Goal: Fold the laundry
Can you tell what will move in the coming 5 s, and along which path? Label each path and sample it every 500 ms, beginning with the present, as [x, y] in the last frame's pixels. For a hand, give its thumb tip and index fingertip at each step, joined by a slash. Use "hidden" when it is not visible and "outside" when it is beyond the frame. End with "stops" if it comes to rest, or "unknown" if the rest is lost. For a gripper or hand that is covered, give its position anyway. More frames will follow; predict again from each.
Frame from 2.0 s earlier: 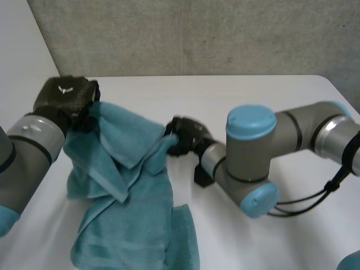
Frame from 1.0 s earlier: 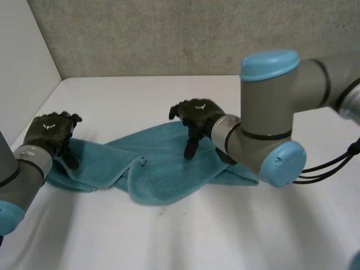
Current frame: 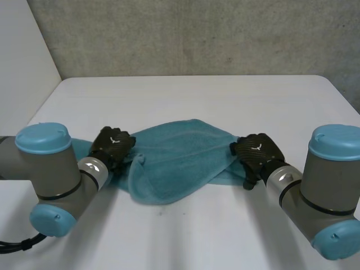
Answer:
teal towel: [157, 163] [157, 162] [157, 161] [157, 161] [162, 154] [187, 155] [158, 124] [176, 154] [183, 167] stops
left robot hand: [120, 170]/[134, 141] [102, 161]/[107, 133] [94, 158]/[96, 129] [93, 158]/[96, 128] [78, 144]/[84, 118] [57, 141]/[64, 121] [56, 86]/[62, 68] [68, 116]/[75, 98] [78, 135]/[85, 118] [81, 140]/[88, 123] [82, 144]/[89, 126]
right robot hand: [247, 187]/[233, 152] [251, 183]/[239, 159] [251, 180]/[241, 158] [249, 179]/[240, 156] [273, 132]/[264, 115] [323, 110]/[312, 101] [321, 88]/[313, 80] [308, 121]/[299, 115] [299, 141]/[287, 112] [278, 207]/[263, 176] [280, 208]/[266, 182]

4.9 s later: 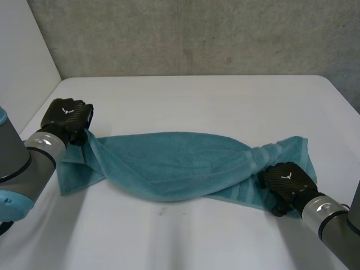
teal towel: [183, 169] [187, 165] [190, 161] [193, 153] [194, 141] [196, 136] [196, 142] [202, 140] [207, 124] [200, 162] [197, 11]
left robot hand: [82, 142]/[89, 125] [83, 149]/[91, 132] [85, 157]/[94, 139] [88, 160]/[97, 143] [93, 160]/[101, 141] [100, 168]/[103, 143] [105, 197]/[114, 168] [95, 187]/[100, 162] [55, 133]/[61, 115] [58, 160]/[69, 143] outside
right robot hand: [277, 213]/[263, 185] [295, 189]/[281, 168] [314, 165]/[299, 150] [322, 150]/[309, 137] [316, 151]/[304, 131] [336, 145]/[328, 126] [346, 145]/[339, 127] [357, 141]/[352, 123] outside [359, 152]/[350, 142] outside

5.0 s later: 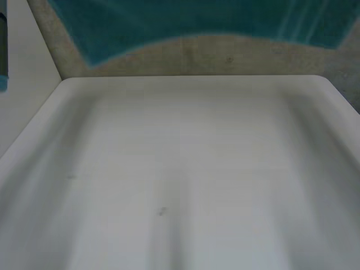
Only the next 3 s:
teal towel: [197, 11] [196, 126] [202, 163] [210, 149] [211, 150] stops
left robot hand: outside [82, 140]/[90, 120] [44, 177]/[55, 159] [94, 124]/[103, 108] [100, 135]/[110, 107] [106, 146]/[116, 106] [111, 156]/[123, 105]
right robot hand: outside [312, 147]/[303, 128] [356, 173]/[342, 160] [328, 138]/[319, 123] [332, 152]/[324, 135] [337, 166]/[328, 147] [341, 179]/[333, 159]

